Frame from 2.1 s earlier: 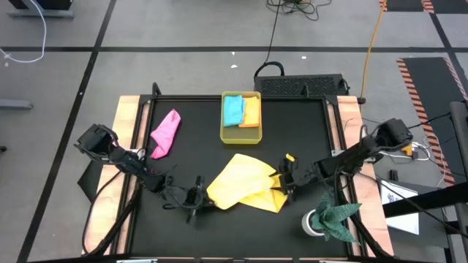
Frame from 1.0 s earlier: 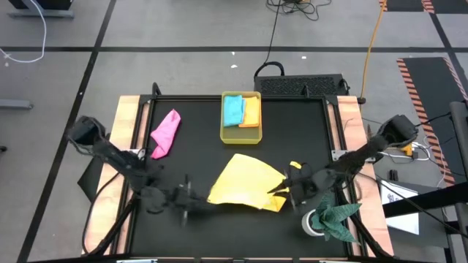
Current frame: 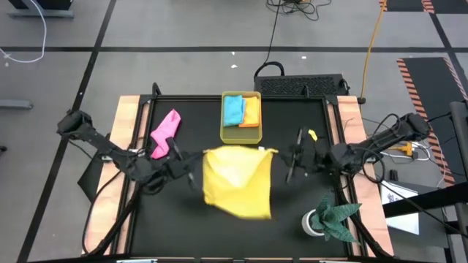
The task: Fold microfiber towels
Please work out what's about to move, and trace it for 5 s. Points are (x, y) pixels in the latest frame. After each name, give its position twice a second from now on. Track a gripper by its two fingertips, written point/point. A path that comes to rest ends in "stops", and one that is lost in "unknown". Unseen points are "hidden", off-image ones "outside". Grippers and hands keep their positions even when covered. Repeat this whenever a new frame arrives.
yellow microfiber towel: (238, 180) (239, 165) (248, 196) (250, 198) (251, 194) (250, 193) (250, 192) (252, 194) (252, 196) (252, 195) (249, 191)
potted plant in white pot: (326, 221) (326, 221) (326, 221) (319, 218) (316, 219) (319, 223) (324, 227) stops
left gripper: (204, 151)/(205, 153) (204, 186)/(204, 187) (210, 223)/(209, 224) (219, 200)/(219, 201) (225, 185)/(225, 187) (225, 183)/(225, 185) (224, 183)/(224, 184) (226, 202)/(226, 203) (224, 183)/(224, 184) (224, 176)/(224, 177) (221, 169)/(221, 170)
right gripper: (278, 152)/(278, 153) (282, 183)/(282, 185) (287, 218)/(287, 220) (280, 200)/(280, 201) (279, 192)/(279, 194) (277, 189)/(277, 190) (274, 184)/(274, 186) (290, 209)/(290, 210) (284, 194)/(284, 195) (281, 181)/(281, 183) (280, 176)/(280, 178)

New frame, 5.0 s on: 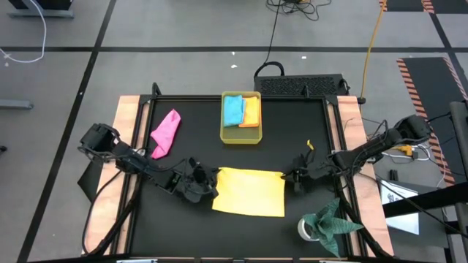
left gripper: (221, 169)/(221, 170) (220, 168)/(220, 169) (220, 165)/(220, 167) (226, 165)/(226, 167) (225, 163)/(225, 166) (223, 162)/(223, 164) (230, 164)/(230, 166) (225, 162)/(225, 164) (222, 178)/(226, 181) (222, 163)/(223, 165) (218, 164)/(219, 168)
right gripper: (280, 176)/(280, 178) (282, 175)/(282, 177) (282, 171)/(282, 173) (276, 174)/(277, 176) (274, 172)/(275, 173) (276, 167)/(276, 169) (268, 170)/(268, 172) (263, 162)/(264, 164) (273, 167)/(273, 169) (271, 179)/(272, 180) (270, 190)/(271, 191)

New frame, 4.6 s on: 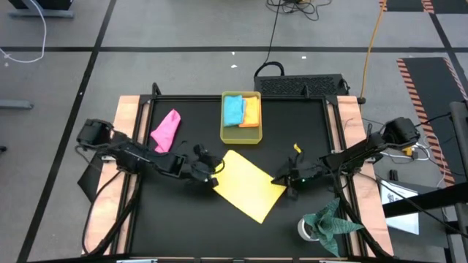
yellow microfiber towel: (247, 186) (245, 187) (245, 191) (244, 196) (243, 198) (241, 198) (233, 195) (229, 192) stops
left gripper: (222, 160)/(222, 162) (217, 165)/(218, 169) (219, 173)/(219, 175) (220, 172)/(220, 174) (224, 184)/(224, 185) (224, 190)/(224, 191) (219, 179)/(219, 180) (213, 167)/(214, 169) (215, 203)/(214, 206) (217, 216)/(215, 225) (217, 218)/(214, 226)
right gripper: (271, 181)/(271, 183) (270, 192)/(271, 193) (266, 199)/(267, 201) (262, 209)/(262, 210) (257, 205)/(258, 206) (251, 187)/(252, 189) (248, 179)/(249, 180) (248, 170)/(249, 173) (249, 200)/(254, 206) (249, 212)/(255, 219) (250, 212)/(255, 218)

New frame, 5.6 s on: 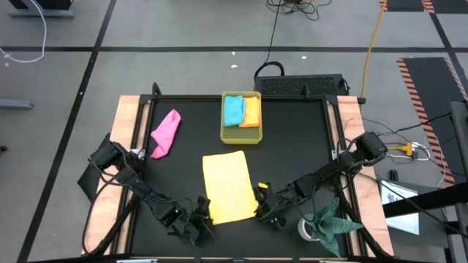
yellow microfiber towel: (230, 188) (229, 190) (228, 191) (230, 193) (234, 196) (233, 187) (234, 189) (234, 189) (233, 184) (231, 180) (231, 178)
left gripper: (213, 220)/(212, 222) (216, 221)/(214, 227) (219, 223)/(216, 231) (218, 227)/(218, 229) (217, 218)/(217, 219) (212, 186)/(212, 188) (214, 200)/(214, 201) (214, 199)/(214, 200) (211, 172)/(211, 173) (210, 167)/(210, 169) (210, 167)/(211, 171)
right gripper: (254, 212)/(256, 216) (254, 212)/(256, 216) (255, 212)/(257, 216) (257, 213)/(258, 217) (259, 208)/(260, 210) (252, 175)/(253, 177) (257, 196)/(258, 197) (259, 199)/(259, 200) (253, 169)/(253, 171) (250, 165)/(251, 166) (249, 168)/(250, 171)

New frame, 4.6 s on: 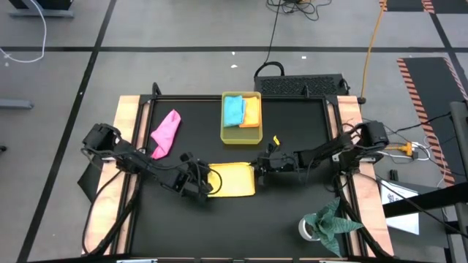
yellow microfiber towel: (231, 180) (231, 178) (232, 176) (236, 181) (243, 182) (245, 179) (245, 186) (245, 192) stops
left gripper: (210, 166)/(210, 168) (211, 167)/(211, 172) (211, 169)/(213, 177) (214, 177)/(216, 185) (218, 175)/(219, 182) (217, 171)/(218, 177) (219, 178)/(220, 184) (221, 185)/(222, 191) (224, 187)/(225, 193) (227, 185)/(229, 191) (230, 183)/(233, 189)
right gripper: (249, 164)/(250, 165) (249, 169)/(250, 173) (249, 175)/(250, 180) (253, 180)/(253, 184) (255, 176)/(257, 178) (254, 166)/(258, 166) (256, 173)/(259, 174) (258, 179)/(259, 182) (258, 184)/(260, 188) (259, 187)/(260, 191) (259, 191)/(260, 194)

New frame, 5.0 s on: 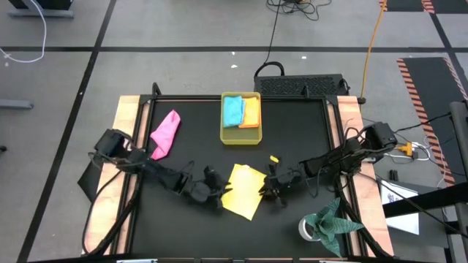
left gripper: (230, 183)/(233, 189) (233, 190)/(234, 197) (231, 191)/(231, 197) (226, 185)/(224, 193) (227, 186)/(223, 196) (231, 189)/(225, 203) (235, 193)/(228, 210) (238, 191)/(232, 208) (240, 185)/(238, 200) (236, 181)/(235, 191) (227, 178)/(224, 182)
right gripper: (259, 191)/(260, 194) (256, 186)/(257, 189) (256, 185)/(257, 189) (258, 186)/(258, 193) (258, 190)/(259, 198) (258, 194)/(259, 202) (257, 199)/(260, 206) (255, 195)/(258, 201) (250, 186)/(253, 190) (250, 182)/(254, 186) (254, 181)/(257, 186)

